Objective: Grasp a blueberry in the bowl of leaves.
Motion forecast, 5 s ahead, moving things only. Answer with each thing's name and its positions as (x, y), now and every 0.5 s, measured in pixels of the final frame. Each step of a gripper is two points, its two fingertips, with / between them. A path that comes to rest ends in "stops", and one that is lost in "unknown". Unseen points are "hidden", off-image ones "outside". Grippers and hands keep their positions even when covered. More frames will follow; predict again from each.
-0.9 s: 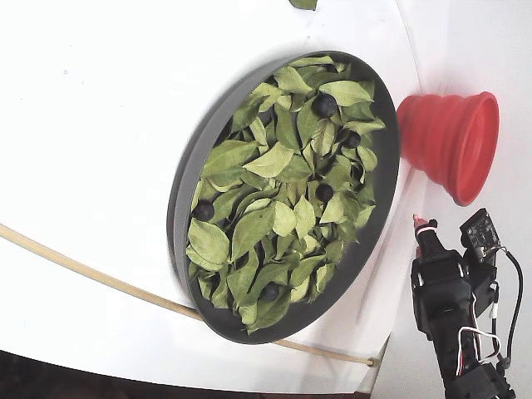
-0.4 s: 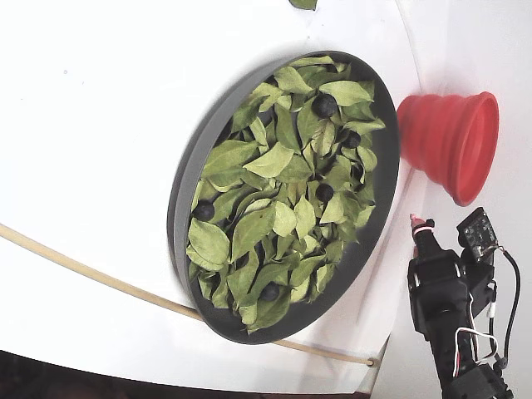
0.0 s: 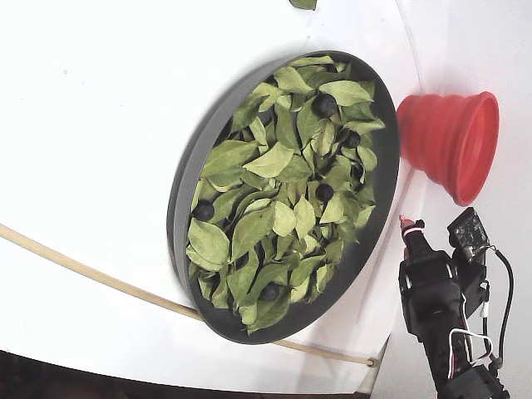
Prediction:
gripper: (410, 244)/(409, 232) (393, 241)/(391, 229) (412, 234)/(411, 222) (402, 225)/(400, 213) (386, 215)/(383, 202) (372, 208)/(369, 195) (360, 207)/(357, 194) (365, 203)/(363, 190) (347, 206)/(345, 193) (335, 203)/(333, 189) (336, 196)/(334, 182)

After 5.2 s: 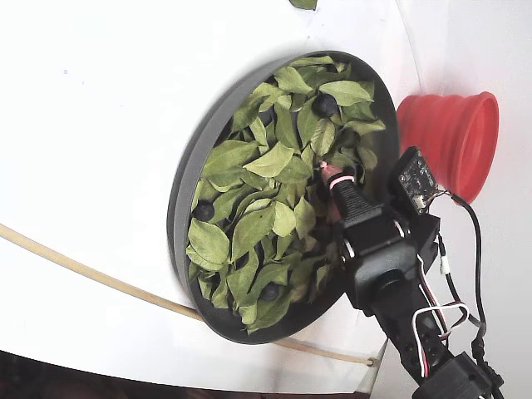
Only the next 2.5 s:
gripper: (334, 195)/(333, 181) (323, 199)/(321, 188) (317, 202)/(316, 198) (321, 200)/(320, 197) (333, 200)/(332, 196) (369, 201)/(368, 199)

